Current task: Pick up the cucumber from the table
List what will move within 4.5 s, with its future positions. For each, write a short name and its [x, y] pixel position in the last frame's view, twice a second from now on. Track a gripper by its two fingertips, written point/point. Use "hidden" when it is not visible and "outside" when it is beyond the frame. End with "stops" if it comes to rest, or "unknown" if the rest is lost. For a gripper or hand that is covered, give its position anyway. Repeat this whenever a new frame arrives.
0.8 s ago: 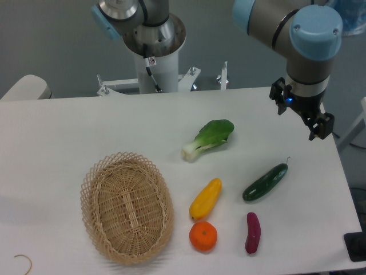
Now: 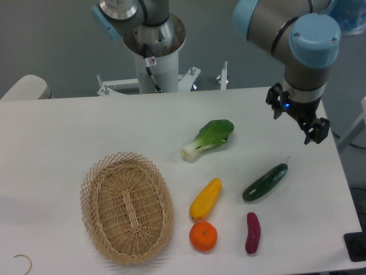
dark green cucumber: [265, 183] [265, 183] [265, 183] [265, 183] [265, 183] [265, 183] [266, 185] [262, 185] [254, 181] [246, 177]
gripper: [307, 140]/[279, 117] [293, 157]/[264, 136] [298, 184]/[269, 165] [296, 193]/[268, 174] [287, 190]/[261, 172] [284, 191]/[259, 173] [277, 187]/[265, 178] [274, 186]/[267, 181] [283, 187]/[275, 181] [264, 173]/[255, 167]

